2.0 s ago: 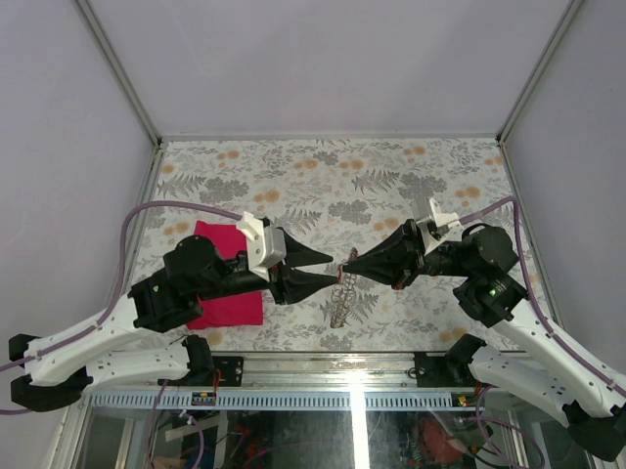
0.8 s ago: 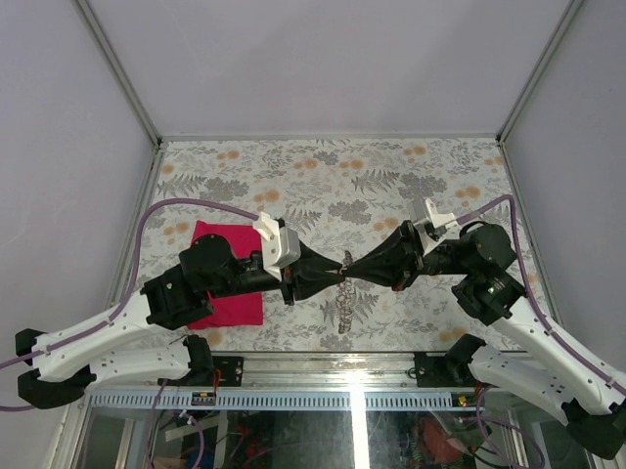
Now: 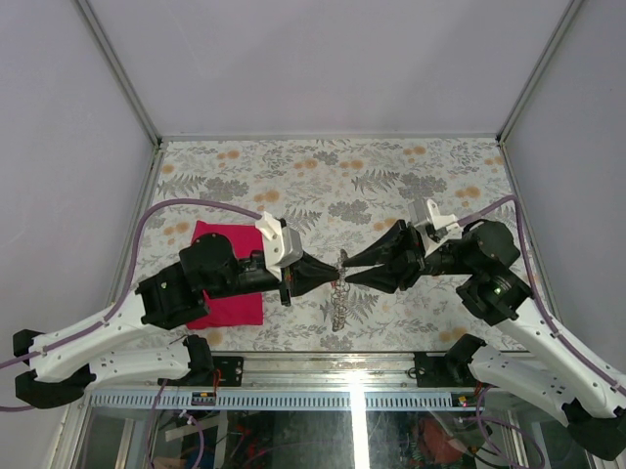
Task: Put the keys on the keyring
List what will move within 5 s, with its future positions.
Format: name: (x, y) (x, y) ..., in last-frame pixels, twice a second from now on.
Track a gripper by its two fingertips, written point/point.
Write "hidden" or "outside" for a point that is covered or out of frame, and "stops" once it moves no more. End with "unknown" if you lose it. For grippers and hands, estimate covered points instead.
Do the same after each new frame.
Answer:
robot's left gripper: (340, 272)/(340, 273) (334, 273)/(334, 273) (331, 277)/(331, 277) (330, 279)/(330, 280) (330, 281)/(330, 282) (331, 282)/(331, 282) (332, 281)/(332, 282) (331, 280)/(331, 281) (330, 280)/(331, 286) (334, 281)/(334, 286) (335, 283)/(336, 287)
robot's right gripper: (346, 277)/(344, 264) (352, 283)/(351, 261) (344, 286)/(345, 263) (338, 283)/(337, 266) (335, 281)/(335, 266) (334, 278)/(334, 268) (334, 281)/(334, 270) (334, 279)/(334, 279) (337, 280)/(337, 280) (340, 282)/(340, 282) (342, 282)/(342, 282)

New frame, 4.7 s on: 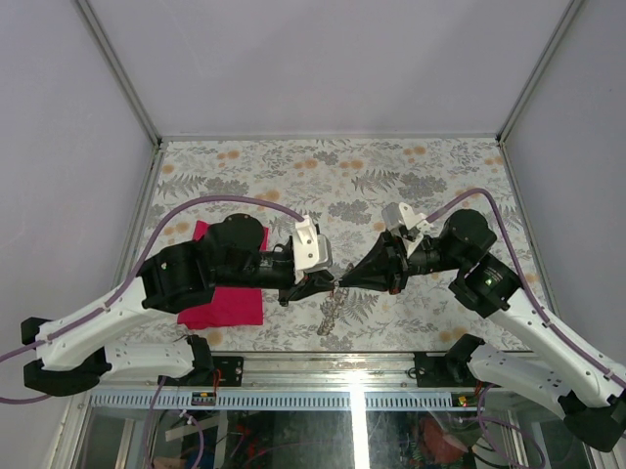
large metal keyring with small rings: (335, 299) (337, 300) (339, 298) (343, 296) (344, 292) (344, 288) (344, 289) (346, 294) (349, 298) stops
key with red tag: (333, 290) (335, 289) (337, 288) (340, 284) (341, 281) (338, 275) (341, 275) (343, 280) (348, 284) (351, 287) (347, 284)
robot's left gripper: (335, 281)/(336, 287) (335, 283)/(336, 286) (334, 284)/(334, 284) (340, 284)/(340, 284) (343, 283)/(343, 284) (341, 281)/(341, 284) (333, 272)/(335, 284) (332, 261)/(336, 278) (339, 253)/(344, 274) (337, 250)/(344, 275) (334, 248)/(341, 277)
robot's right gripper: (340, 282)/(340, 282) (342, 283)/(342, 283) (343, 281)/(343, 281) (344, 274)/(344, 274) (346, 268)/(346, 268) (348, 263)/(348, 263) (347, 266)/(347, 266) (348, 272)/(348, 272) (357, 278)/(357, 278) (360, 279)/(360, 279) (352, 274)/(352, 274)

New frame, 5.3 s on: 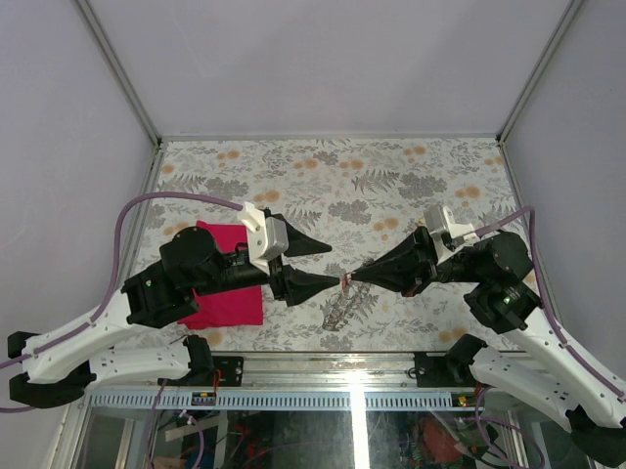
large metal keyring with small rings: (346, 296) (348, 299) (348, 299) (346, 300) (349, 298) (348, 297) (344, 288) (340, 285) (338, 285) stops
key with red tag: (344, 282) (346, 286) (349, 287) (345, 284) (346, 284) (345, 284) (343, 278) (339, 277) (334, 279) (329, 281) (327, 285)
robot's left gripper: (334, 251)/(341, 278) (345, 260)/(348, 278) (348, 268)/(350, 284) (349, 271)/(350, 282) (351, 273)/(352, 280) (352, 275)/(352, 276) (348, 269)/(348, 269) (346, 268)/(346, 268) (337, 265)/(337, 265) (332, 266)/(332, 267) (335, 278)/(335, 279)
robot's right gripper: (353, 273)/(353, 273) (355, 277)/(355, 277) (357, 278)/(357, 278) (352, 275)/(352, 275) (352, 275)/(352, 275) (353, 275)/(353, 275) (356, 280)/(355, 265) (368, 255)/(374, 223) (359, 239)/(373, 202) (362, 243)/(378, 212) (375, 281)/(381, 252)

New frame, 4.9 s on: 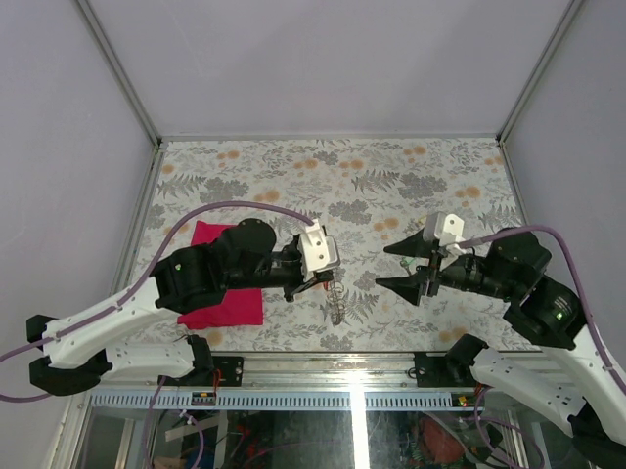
large metal keyring with small rings: (335, 287) (344, 297) (342, 297) (341, 295) (345, 296) (348, 295) (349, 295) (353, 294) stops
key with red tag: (326, 284) (339, 286) (341, 286) (339, 287) (343, 287) (344, 287) (342, 287) (344, 286) (349, 284) stops
robot's left gripper: (334, 276)/(334, 277) (345, 282)/(345, 283) (347, 282)/(347, 283) (347, 282)/(347, 282) (339, 276)/(340, 285) (339, 276)/(340, 286) (343, 278)/(343, 283) (345, 281)/(345, 281) (350, 279)/(350, 279) (352, 278)/(352, 278) (352, 273)/(353, 283)
robot's right gripper: (375, 278)/(383, 249) (355, 283)/(356, 264) (349, 285)/(349, 274) (348, 282)/(348, 280) (351, 282)/(351, 282) (353, 278)/(353, 278) (353, 276)/(353, 276) (354, 277)/(354, 277) (359, 269)/(359, 269) (357, 263)/(357, 263) (355, 265)/(355, 265)

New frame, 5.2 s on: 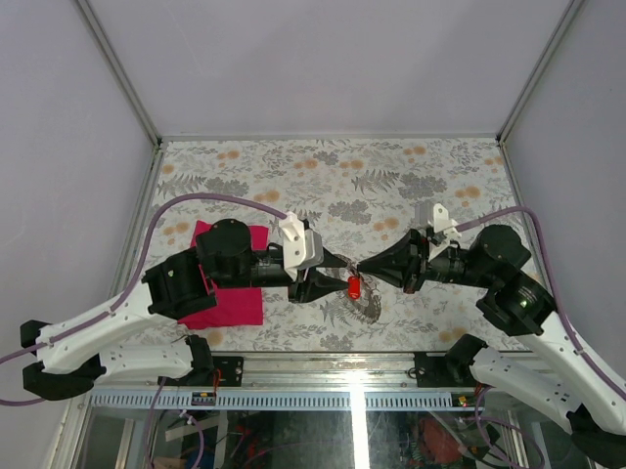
large metal keyring with small rings: (358, 289) (361, 293) (359, 296) (354, 300) (358, 301) (362, 302) (355, 306) (346, 319) (345, 324) (345, 320) (346, 313)
key with red tag: (354, 286) (356, 286) (354, 290) (353, 292) (353, 295) (352, 298) (348, 303) (343, 313) (342, 316) (342, 311) (342, 305)
robot's left gripper: (349, 267)/(351, 283) (343, 266)/(346, 284) (343, 266)/(347, 285) (352, 269)/(355, 283) (358, 275)/(359, 283) (360, 282)/(360, 282) (355, 287)/(355, 287) (351, 305)/(351, 306) (351, 309)/(350, 309) (350, 299)/(350, 300) (351, 294)/(351, 294)
robot's right gripper: (358, 265)/(358, 265) (364, 271)/(364, 271) (362, 277)/(362, 277) (360, 282)/(360, 282) (359, 283)/(359, 283) (359, 282)/(359, 282) (370, 293)/(370, 278) (370, 299)/(370, 280) (370, 302)/(369, 284) (381, 295)/(384, 270) (377, 286)/(382, 262)

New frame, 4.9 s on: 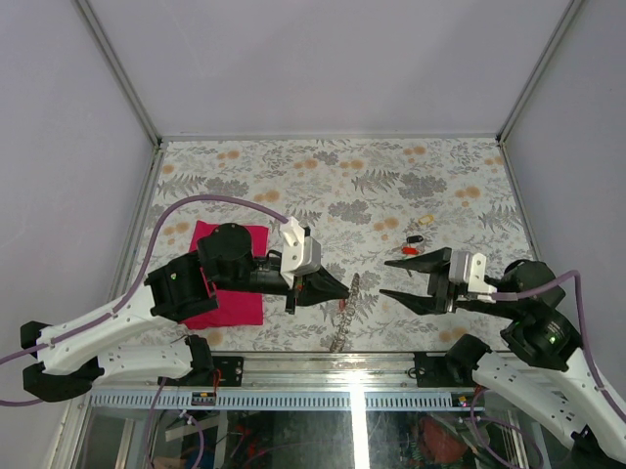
large metal keyring with small rings: (345, 314) (351, 312) (346, 319) (344, 321) (341, 322) (343, 327) (341, 324) (347, 313) (363, 304) stops
key with red tag: (341, 305) (343, 308) (338, 315) (338, 317) (337, 317) (339, 318) (337, 317) (338, 316) (349, 321) (352, 324) (353, 326)
robot's left gripper: (351, 294)/(351, 294) (351, 297)/(351, 297) (346, 305)/(346, 306) (346, 307)/(346, 308) (346, 308)/(346, 308) (348, 307)/(348, 307) (347, 307)/(347, 308) (346, 305)/(346, 308) (346, 297)/(345, 311) (352, 279)/(353, 291) (359, 282)/(359, 292)
robot's right gripper: (379, 288)/(384, 262) (369, 284)/(372, 264) (360, 280)/(363, 267) (358, 280)/(360, 272) (353, 287)/(353, 281) (352, 290)/(351, 287) (354, 291)/(354, 290) (363, 287)/(363, 287) (371, 281)/(371, 281) (370, 287)/(370, 287) (369, 287)/(369, 287)

